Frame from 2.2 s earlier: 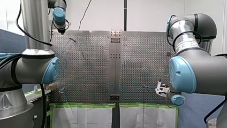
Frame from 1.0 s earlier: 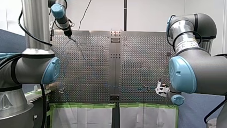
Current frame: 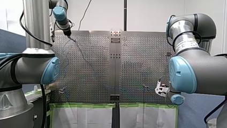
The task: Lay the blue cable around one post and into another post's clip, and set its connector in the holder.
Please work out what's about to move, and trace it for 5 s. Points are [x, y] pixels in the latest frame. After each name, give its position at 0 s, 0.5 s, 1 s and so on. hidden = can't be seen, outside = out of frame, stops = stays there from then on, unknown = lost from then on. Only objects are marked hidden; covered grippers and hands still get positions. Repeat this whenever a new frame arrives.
robot's left gripper: [68, 35] [66, 36] [65, 36] [65, 36] [74, 40] [80, 52] [86, 57] [92, 61] [102, 62] [110, 67] [122, 74]
robot's right gripper: [162, 87] [161, 87] [161, 87] [161, 87] [162, 87] [162, 87] [161, 87] [163, 88] [165, 91] stops

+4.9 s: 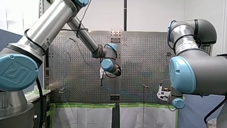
robot's left gripper: [120, 72] [128, 78] [123, 85] [118, 92] [117, 100] [119, 96] stops

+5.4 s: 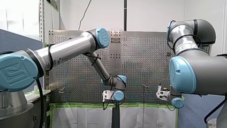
blue cable: [94, 72] [95, 72] [96, 72] [99, 71] [101, 71] [102, 71] stops
robot's left gripper: [118, 95] [118, 95] [121, 95] [127, 93] [130, 92] [132, 92] [134, 90] [133, 89] [132, 89] [134, 88] [134, 86]
robot's right gripper: [163, 90] [163, 90] [166, 90] [170, 87] [172, 83] [176, 84] [176, 84] [176, 84] stops

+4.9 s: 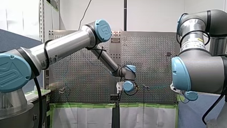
robot's left gripper: [134, 86] [133, 87] [131, 87] [131, 89] [130, 89] [129, 89] [129, 91] [128, 90] [128, 89] [129, 90] [136, 87]
robot's right gripper: [178, 84] [178, 84] [177, 84] [177, 84] [175, 83] [175, 84] [174, 86] [175, 86] [175, 85] [174, 85] [172, 85]

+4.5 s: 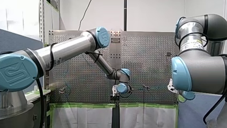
robot's left gripper: [129, 90] [136, 87] [141, 88] [141, 87] [140, 87] [140, 87] [139, 88] [139, 88] [139, 88] [137, 84] [134, 76]
robot's right gripper: [174, 85] [172, 85] [171, 85] [171, 85] [170, 85] stops

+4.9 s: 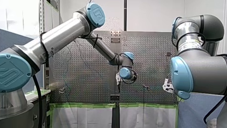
robot's left gripper: [134, 77] [130, 69] [128, 62] [125, 55] [119, 51] [115, 51] [110, 69] [104, 76] [102, 79] [96, 77] [89, 82]
robot's right gripper: [168, 85] [167, 85] [166, 85] [166, 85] [166, 85] [165, 85] [165, 85] [166, 83] [164, 76] [161, 70] [160, 65]

